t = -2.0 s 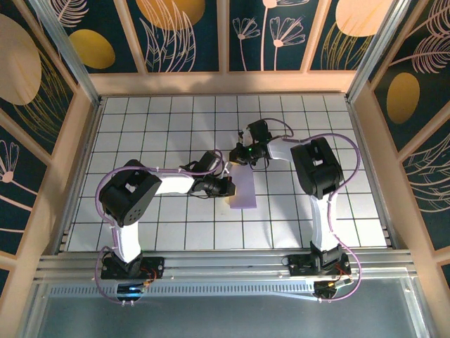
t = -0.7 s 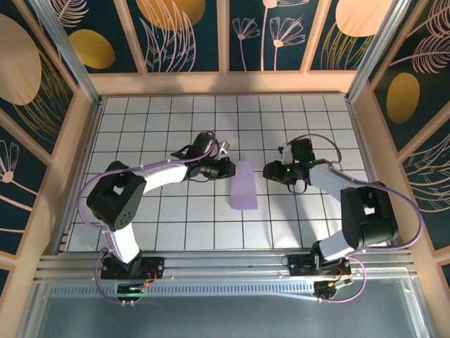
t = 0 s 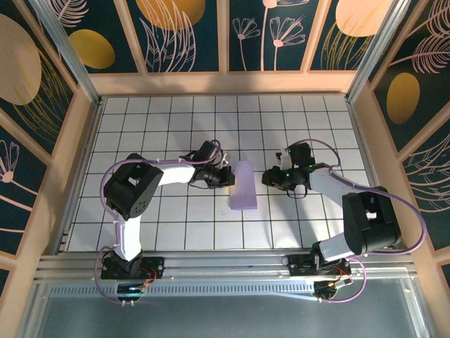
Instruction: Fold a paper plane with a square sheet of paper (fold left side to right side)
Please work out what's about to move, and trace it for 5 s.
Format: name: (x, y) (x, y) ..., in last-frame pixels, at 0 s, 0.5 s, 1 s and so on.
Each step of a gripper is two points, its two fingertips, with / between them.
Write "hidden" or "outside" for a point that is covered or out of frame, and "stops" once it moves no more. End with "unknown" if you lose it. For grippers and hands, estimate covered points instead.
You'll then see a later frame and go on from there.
robot's left gripper: (234, 183)/(234, 183) (234, 183)/(234, 183) (235, 182)/(236, 182) (234, 185)/(234, 185) (233, 183)/(233, 183) (226, 169)/(226, 169) (231, 172)/(231, 172) (237, 173)/(237, 173) (233, 170)/(233, 170) (230, 159)/(230, 159) (228, 163)/(228, 163)
robot's right gripper: (262, 181)/(267, 183) (247, 192)/(249, 192) (251, 202)/(251, 202) stops

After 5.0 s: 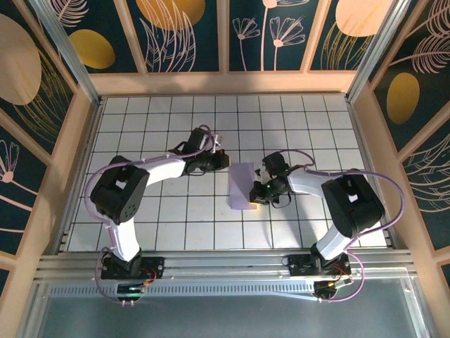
robot's left gripper: (229, 163)/(229, 163) (239, 186)/(239, 186) (238, 189)/(238, 189) (235, 187)/(235, 187) (223, 175)/(223, 175) (237, 184)/(237, 184) stops
robot's right gripper: (252, 202)/(252, 202) (252, 202)/(252, 202) (252, 202)/(252, 202) (252, 203)/(252, 203) (252, 203)/(252, 203) (252, 202)/(252, 202) (251, 200)/(255, 201) (258, 201)/(266, 205) (253, 200)/(260, 204) (251, 193)/(256, 197) (250, 180)/(254, 183)

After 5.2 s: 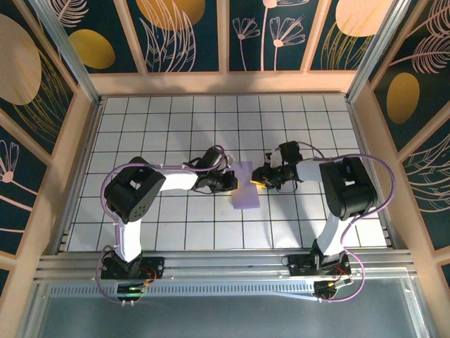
robot's left gripper: (236, 186)/(236, 186) (232, 176)/(237, 176) (242, 193)/(251, 200) (246, 195)/(259, 208) (249, 195)/(254, 201) (252, 198)/(252, 198) (250, 192)/(250, 192) (249, 193)/(250, 193) (248, 192)/(248, 192) (240, 189)/(240, 189) (235, 189)/(235, 189)
robot's right gripper: (250, 180)/(254, 183) (252, 181)/(252, 181) (253, 180)/(253, 180) (253, 180)/(253, 180) (254, 180)/(254, 181) (255, 175)/(257, 177) (273, 173)/(273, 173) (255, 199)/(255, 199) (256, 205)/(256, 205) stops

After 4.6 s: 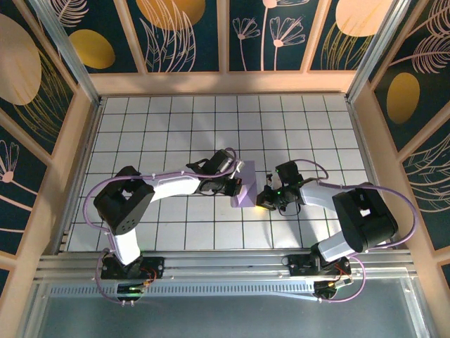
robot's right gripper: (257, 205)/(257, 205) (257, 205)/(257, 205) (257, 205)/(257, 205) (257, 205)/(257, 205) (257, 205)/(257, 205) (257, 205)/(257, 205) (257, 205)/(257, 205) (252, 191)/(252, 191) (243, 186)/(243, 186) (244, 188)/(245, 188) (246, 190)/(246, 190)

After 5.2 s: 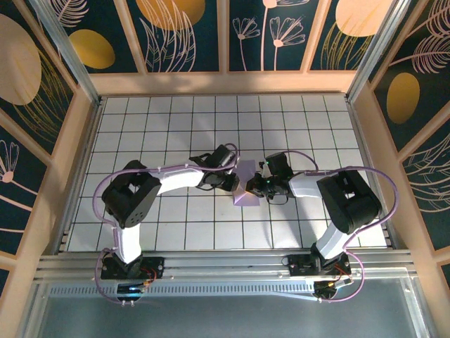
robot's left gripper: (230, 182)/(235, 184) (234, 188)/(236, 188) (239, 200)/(239, 200) (239, 201)/(239, 201) (237, 202)/(237, 202) stops
robot's right gripper: (246, 190)/(246, 190) (246, 190)/(246, 190) (246, 190)/(246, 190) (246, 190)/(246, 190) (246, 190)/(246, 190) (246, 190)/(246, 190) (247, 189)/(247, 189) (242, 195)/(243, 195) (240, 195)/(240, 195) (242, 194)/(242, 194) (255, 185)/(255, 185)

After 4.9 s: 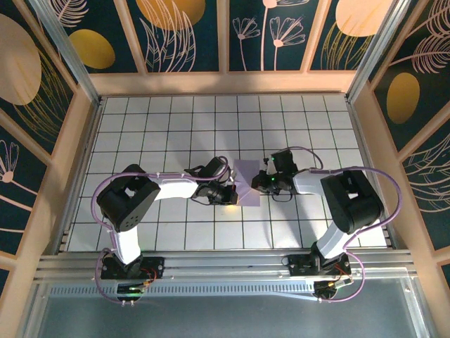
robot's left gripper: (235, 202)/(235, 202) (236, 202)/(236, 202) (236, 202)/(236, 202) (240, 194)/(241, 194) (245, 195)/(245, 195) (244, 196)/(244, 196) (240, 200)/(240, 200) (232, 206)/(232, 206) (230, 177)/(237, 177) (237, 183)/(242, 183) (240, 182)/(240, 182)
robot's right gripper: (252, 186)/(252, 186) (265, 179)/(265, 179) (251, 182)/(251, 182) (252, 187)/(252, 187) (252, 187)/(252, 187) (252, 187)/(252, 187) (253, 188)/(253, 188) (254, 187)/(254, 187) (259, 158)/(267, 162) (267, 163)/(278, 170) (267, 164)/(277, 170)

